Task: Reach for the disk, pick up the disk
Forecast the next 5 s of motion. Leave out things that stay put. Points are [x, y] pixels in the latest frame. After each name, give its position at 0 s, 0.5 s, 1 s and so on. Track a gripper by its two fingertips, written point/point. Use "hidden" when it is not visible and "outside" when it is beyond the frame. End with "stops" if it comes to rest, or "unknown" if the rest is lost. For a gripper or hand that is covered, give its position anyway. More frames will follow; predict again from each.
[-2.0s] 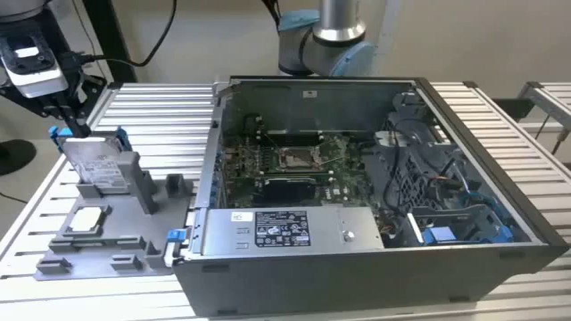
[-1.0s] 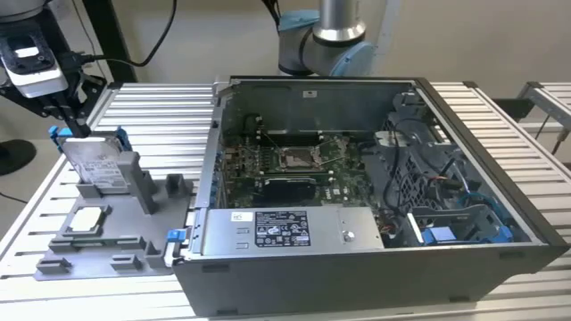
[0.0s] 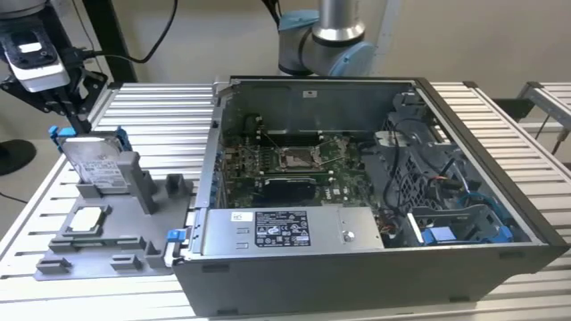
gripper: [89, 132]/[89, 132] [83, 130]/[83, 130] [76, 128]/[76, 128] [71, 126]/[71, 126] [69, 125]/[69, 125] stops

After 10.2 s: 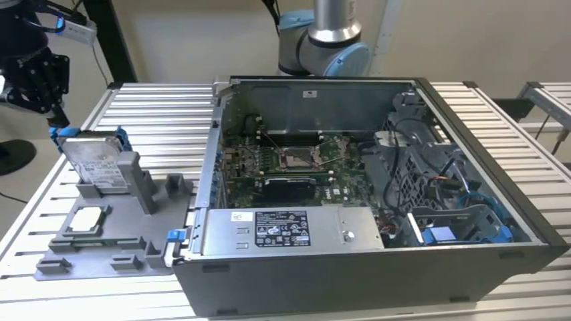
gripper: [63, 127]/[63, 127] [63, 128]/[63, 128] [63, 128]/[63, 128] [63, 128]/[63, 128] [71, 105]/[46, 140] [71, 105]/[47, 140] [71, 105]/[47, 140] [73, 108]/[49, 143] [76, 111]/[53, 146] [80, 115]/[59, 150] [82, 119]/[61, 154]

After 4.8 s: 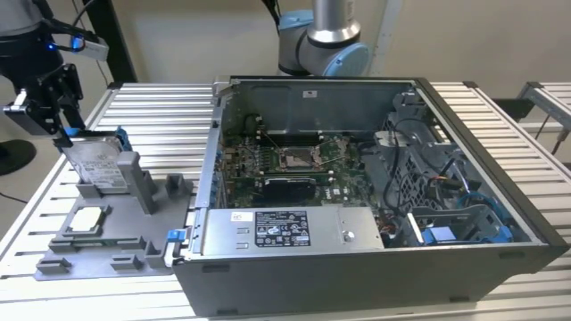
gripper: [81, 117]/[60, 152] [83, 121]/[63, 156] [86, 126]/[66, 160] [88, 130]/[69, 164] [90, 133]/[72, 168] [92, 136]/[74, 171] [93, 138]/[76, 172] [94, 138]/[76, 172] [94, 138]/[76, 172] [89, 160]/[89, 160] [89, 160]/[89, 160]

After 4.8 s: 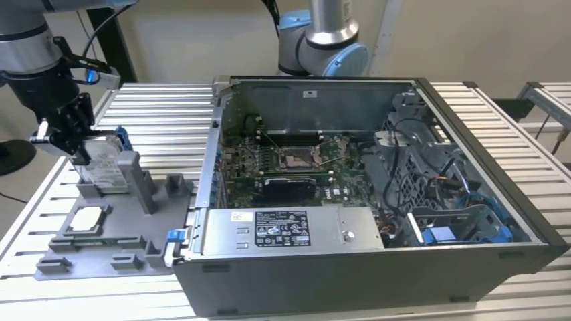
hard disk in blue caddy: [99, 161] [99, 161] [99, 161] [99, 161] [99, 161] [98, 158] [97, 155] [96, 152] [95, 150] [94, 147] [92, 143]
gripper: [89, 160]/[89, 160] [89, 160]/[89, 160] [89, 160]/[89, 160] [89, 160]/[89, 160] [88, 159]/[88, 159] [87, 157]/[87, 157] [85, 154]/[85, 154] [84, 151]/[84, 151] [82, 148]/[82, 148] [80, 145]/[80, 145] [78, 141]/[78, 141]

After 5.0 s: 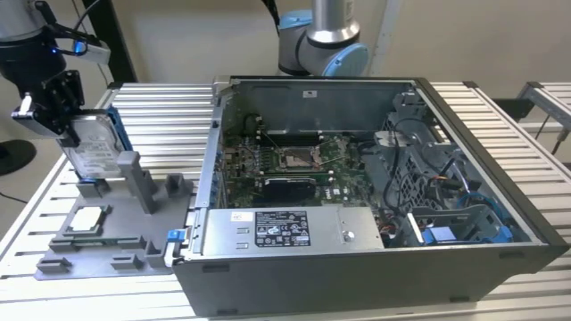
hard disk in blue caddy: [92, 143] [90, 138] [89, 134] [87, 131] [86, 127] [83, 122] [81, 117] [79, 112] [77, 108] [75, 105] [73, 101]
gripper: [78, 141]/[78, 141] [75, 137]/[75, 137] [72, 132]/[72, 132] [69, 127]/[69, 127] [67, 123]/[67, 123] [64, 118]/[64, 118] [62, 113]/[62, 113] [59, 109]/[59, 109] [56, 105]/[56, 105] [54, 101]/[54, 101] [52, 96]/[52, 96]

